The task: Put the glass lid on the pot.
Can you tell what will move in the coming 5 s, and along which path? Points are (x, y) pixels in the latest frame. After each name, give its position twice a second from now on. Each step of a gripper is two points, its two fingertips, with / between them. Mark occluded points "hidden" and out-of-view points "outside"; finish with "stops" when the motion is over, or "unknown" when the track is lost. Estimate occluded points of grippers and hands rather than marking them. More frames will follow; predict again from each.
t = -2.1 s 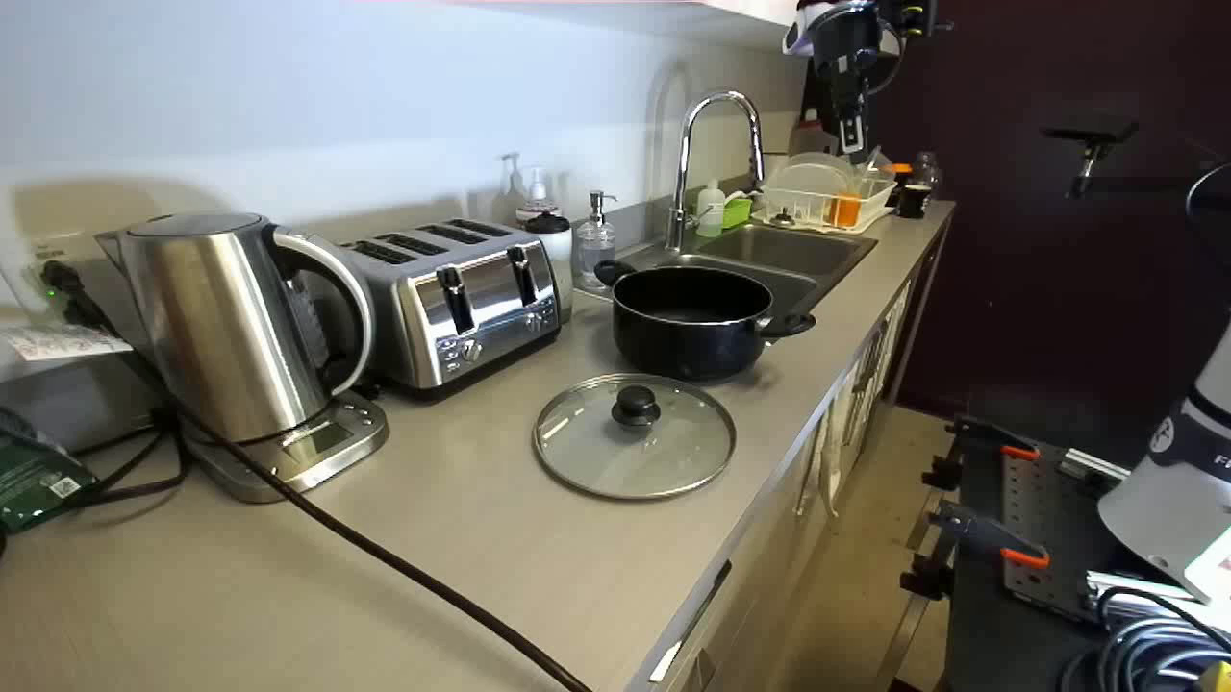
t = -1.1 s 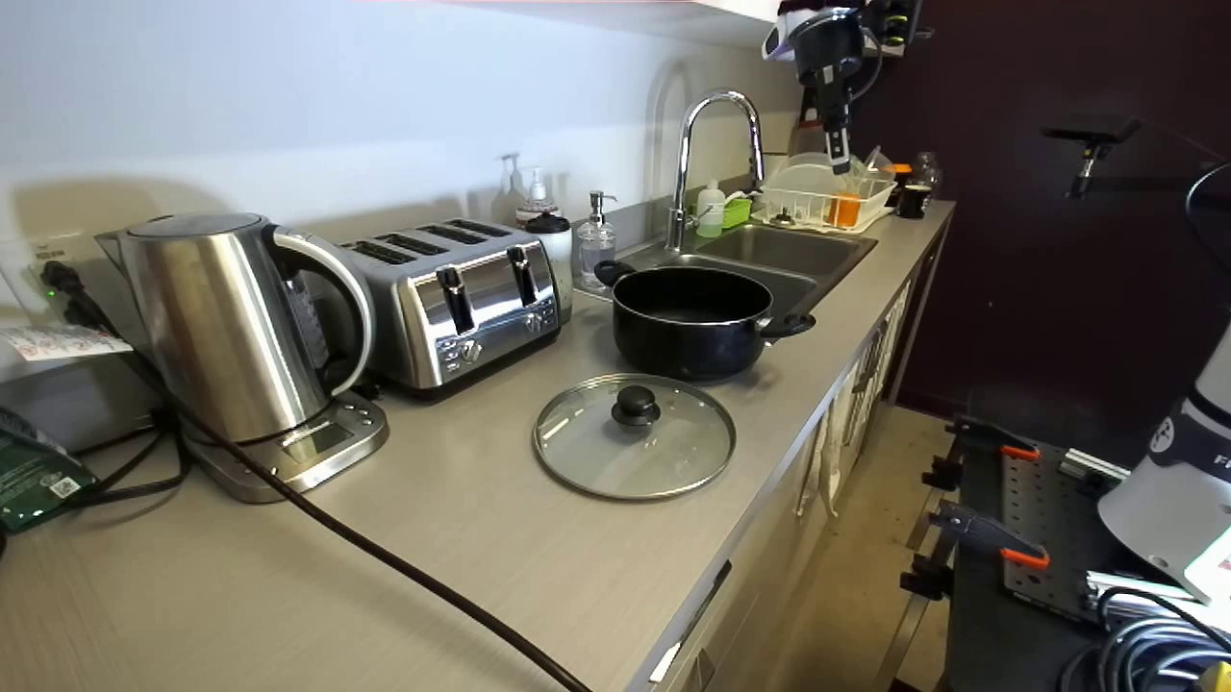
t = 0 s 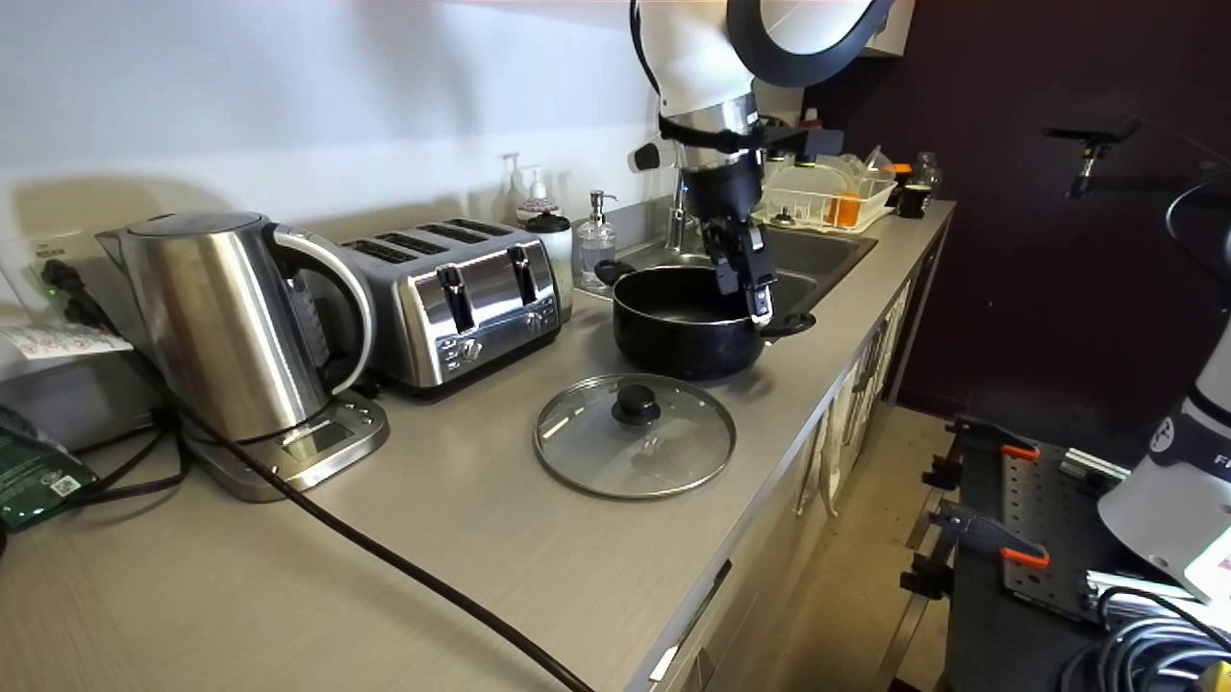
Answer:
glass lid with black knob: (635, 434) (635, 434) (635, 434) (635, 434) (635, 434) (637, 439) (637, 452) (639, 446) (634, 397) (635, 349) (641, 309)
gripper: (731, 289)/(759, 314) (682, 338)/(715, 372) (632, 361)/(665, 397) (618, 374)/(653, 410) (618, 390)/(650, 421) (623, 399)/(643, 418) (621, 411)/(643, 431) (624, 407)/(651, 429) (620, 352)/(643, 373) (626, 300)/(645, 319) (637, 264)/(648, 280)

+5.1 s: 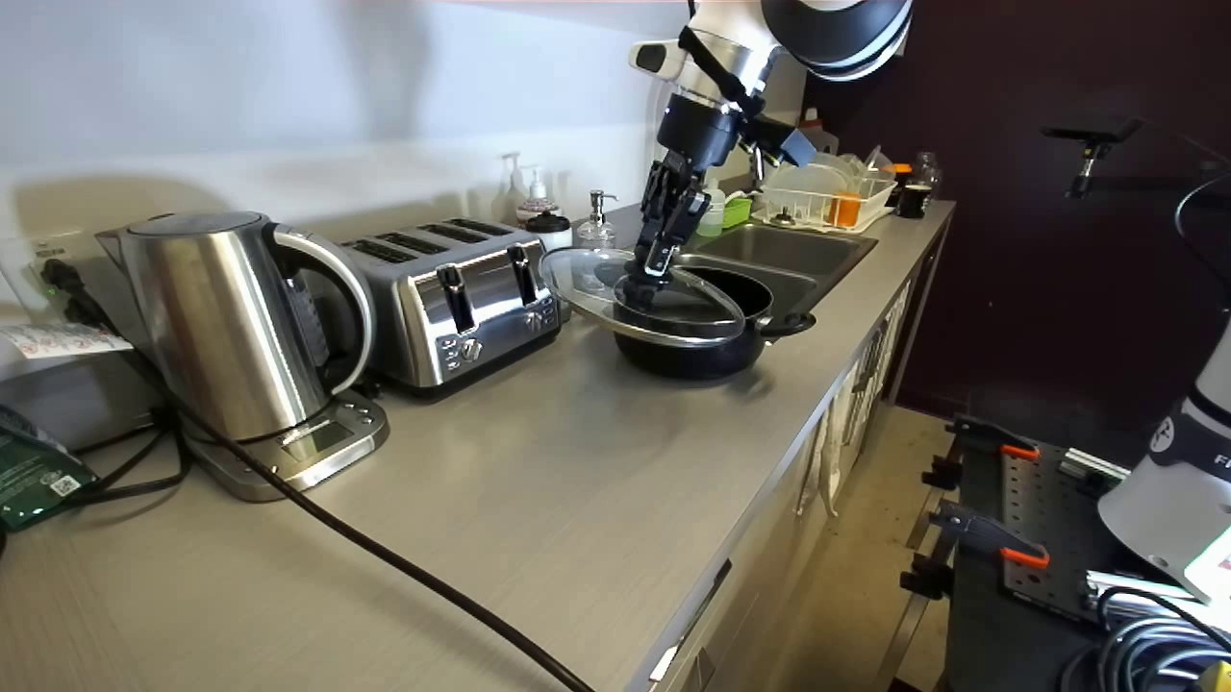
glass lid with black knob: (642, 298) (653, 265) (665, 254) (679, 260) (687, 267) (686, 275) (684, 282) (684, 285) stops
gripper: (640, 257)/(649, 273) (653, 229)/(654, 242) (669, 222)/(663, 233) (689, 230)/(680, 240) (690, 237)/(681, 246) (688, 245)/(679, 255) (684, 254)/(676, 264) (684, 256)/(675, 266) stops

